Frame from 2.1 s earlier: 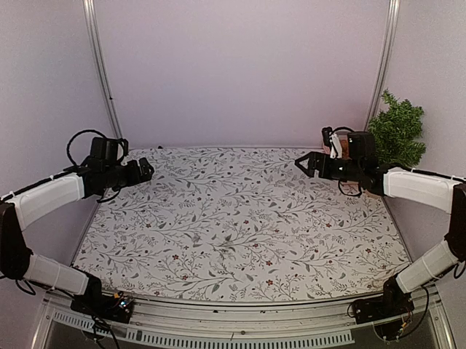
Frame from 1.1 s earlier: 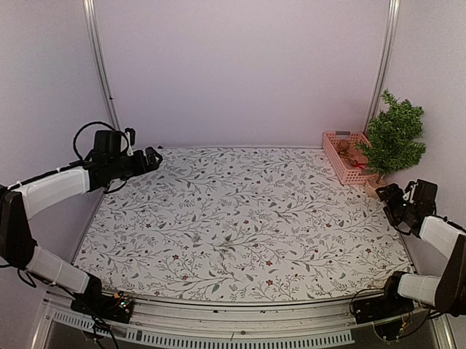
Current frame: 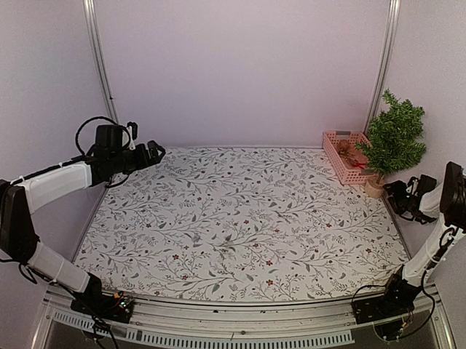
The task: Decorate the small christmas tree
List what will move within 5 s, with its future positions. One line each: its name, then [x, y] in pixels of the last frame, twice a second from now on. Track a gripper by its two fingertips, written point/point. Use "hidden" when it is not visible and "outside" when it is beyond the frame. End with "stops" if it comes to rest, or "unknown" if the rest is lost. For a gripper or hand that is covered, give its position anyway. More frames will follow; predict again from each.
small green christmas tree: [393, 142] [393, 142] [390, 143] [388, 143] [388, 143] [388, 143] [388, 143] [384, 143] [377, 142] [362, 144] [335, 150]
robot's right gripper: [386, 186]/[391, 198] [382, 183]/[386, 194] [380, 185]/[383, 191] [376, 188]/[378, 193] [370, 196]/[372, 202] [386, 179]/[389, 188] [380, 176]/[384, 184] [376, 177]/[378, 182] [369, 180]/[371, 185] [354, 184]/[356, 189] [330, 190]/[333, 195]

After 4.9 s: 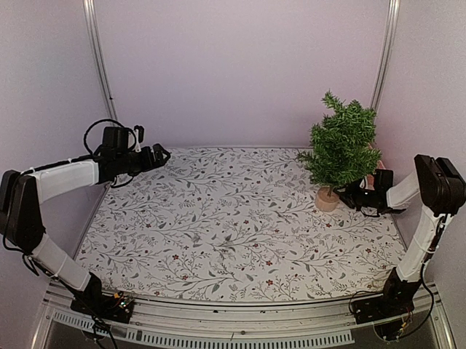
small green christmas tree: [341, 149] [290, 153] [257, 157] [253, 157] [254, 158] [240, 155] [227, 152] stops
pink plastic basket: [352, 157] [352, 157] [352, 157] [352, 157] [352, 157] [352, 157] [352, 157] [352, 157] [353, 158] [355, 165] [366, 192]
thin wire string lights: hidden [349, 158] [349, 158] [349, 158] [349, 158] [349, 158] [349, 158] [349, 158] [350, 158] [352, 166] [360, 193]
robot's left gripper: [149, 164]/[170, 156] [146, 167]/[167, 158] [142, 179]/[162, 170] [144, 185]/[164, 176] [147, 187]/[166, 178] [147, 190]/[166, 182] [146, 190]/[165, 181] [147, 190]/[166, 181] [147, 185]/[167, 177] [145, 188]/[166, 180] [145, 191]/[165, 183]
robot's right gripper: [334, 190]/[337, 194] [283, 191]/[286, 195] [243, 185]/[247, 191] [272, 182]/[278, 191] [262, 210]/[268, 217] [248, 206]/[252, 211] [241, 196]/[245, 202] [315, 138]/[320, 144] [345, 147]/[352, 153] [345, 171]/[353, 176] [344, 207]/[353, 213]

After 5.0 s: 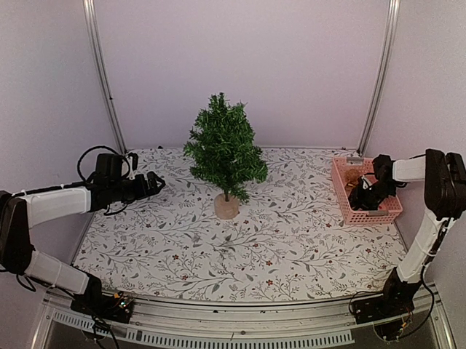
thin wire string lights: [360, 192] [360, 202] [360, 202] [360, 202] [360, 202] [360, 202] [360, 202] [360, 202] [360, 202] [359, 184] [358, 141]
robot's left gripper: [145, 191]/[165, 183] [147, 191]/[167, 183] [147, 188]/[167, 181] [148, 191]/[167, 184] [149, 189]/[168, 182] [148, 186]/[168, 179] [150, 189]/[170, 182] [151, 188]/[170, 181] [150, 188]/[170, 181] [146, 182]/[166, 175] [132, 143]/[153, 138]
robot's right gripper: [344, 206]/[353, 211] [348, 185]/[357, 190] [354, 184]/[364, 187] [353, 200]/[364, 203] [354, 178]/[363, 179] [356, 190]/[365, 191] [359, 206]/[369, 211] [360, 204]/[368, 214] [365, 212]/[368, 217] [375, 173]/[375, 173] [377, 82]/[377, 82]

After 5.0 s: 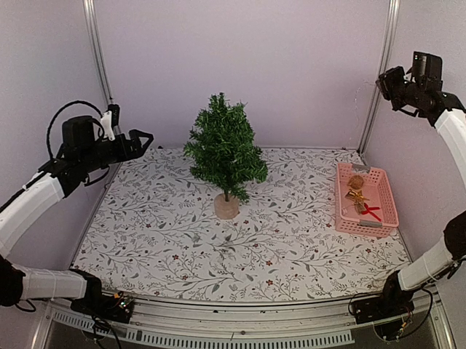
thin wire string lights: [358, 138] [345, 100] [332, 96] [322, 95] [343, 91] [335, 87] [331, 74] [320, 57] [302, 90] [294, 126] [287, 129]
robot's left gripper: [132, 143]/[153, 138] [127, 121]/[147, 116] [144, 96]/[162, 98] [269, 113]/[290, 131] [331, 145]/[353, 163] [343, 152]/[355, 158] [358, 127]/[358, 127] [344, 53]/[344, 53] [303, 173]/[311, 181] [259, 157]/[279, 174] [312, 95]/[327, 103]
robot's right gripper: [377, 82]/[377, 82] outside outside outside outside outside outside [377, 1]/[377, 1] [351, 44]/[351, 44] [334, 85]/[334, 85] [328, 98]/[328, 98]

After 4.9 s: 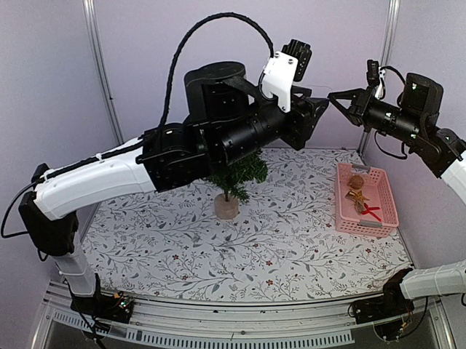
thin wire string lights: [288, 129] [282, 130] [280, 131] [280, 131] [280, 131] [280, 132] [279, 132] [276, 132] [275, 134] [273, 135] [267, 131]
robot's left gripper: [310, 94]/[326, 102] [310, 111]/[320, 115] [318, 123]/[326, 125] [321, 119]/[323, 120] [320, 119]/[325, 121] [323, 120]/[323, 121] [315, 116]/[315, 116] [312, 110]/[312, 110] [317, 115]/[317, 115] [318, 116]/[318, 116] [252, 101]/[252, 101]
robot's right gripper: [328, 97]/[328, 97] [329, 99]/[329, 99] [325, 105]/[325, 105] [324, 106]/[324, 106] [324, 104]/[324, 104] [322, 104]/[323, 105] [332, 119]/[338, 115] [299, 168]/[297, 155] [267, 178]/[262, 165] [253, 177]/[251, 171] [283, 141]/[283, 141]

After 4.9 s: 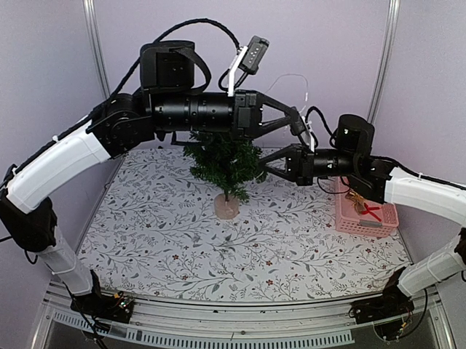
thin wire string lights: [269, 135] [261, 121] [254, 113] [253, 128] [252, 138] [250, 149] [249, 153] stops
robot's left gripper: [295, 114]/[295, 114] [193, 79]/[193, 79] [186, 94]/[186, 94] [187, 123]/[187, 123] [206, 147]/[206, 146] [209, 155]/[209, 155] [208, 157]/[208, 157] [190, 147]/[199, 144] [168, 153]/[182, 151] [244, 221]/[252, 232] [250, 215]/[258, 226]
robot's right gripper: [260, 162]/[260, 162] [289, 107]/[289, 107] [274, 110]/[274, 110] [272, 131]/[272, 131] [268, 137]/[268, 137] [261, 155]/[261, 155] [256, 161]/[257, 161] [262, 150]/[273, 150] [293, 176]/[307, 176] [306, 230]/[317, 229] [304, 255]/[316, 255]

